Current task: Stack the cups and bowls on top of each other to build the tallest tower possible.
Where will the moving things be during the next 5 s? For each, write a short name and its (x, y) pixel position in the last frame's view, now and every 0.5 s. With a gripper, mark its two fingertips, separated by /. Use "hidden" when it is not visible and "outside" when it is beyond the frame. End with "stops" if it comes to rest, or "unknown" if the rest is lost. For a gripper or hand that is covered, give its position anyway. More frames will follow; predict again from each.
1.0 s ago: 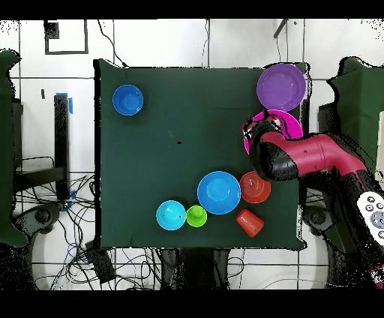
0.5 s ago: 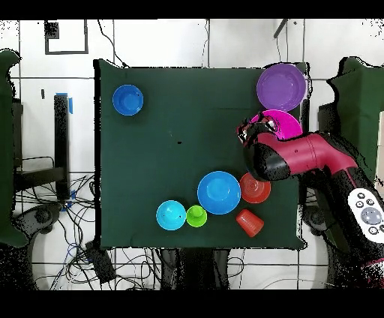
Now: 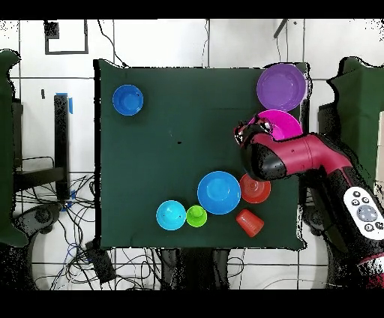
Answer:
gripper: (243, 120)/(254, 116) (236, 125)/(247, 122) (235, 126)/(246, 123) (236, 125)/(247, 121) (245, 121)/(257, 118) (264, 120)/(277, 118) (280, 127)/(293, 127) (277, 122)/(289, 118) (262, 121)/(274, 117) (251, 120)/(262, 114) (229, 128)/(239, 121)

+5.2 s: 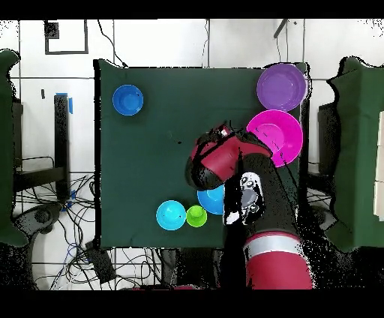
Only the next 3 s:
gripper: (216, 129)/(226, 123) (237, 127)/(249, 127) (293, 164)/(306, 168) (314, 166)/(329, 168) (301, 156)/(316, 156) (288, 157)/(301, 156) (268, 157)/(281, 155)

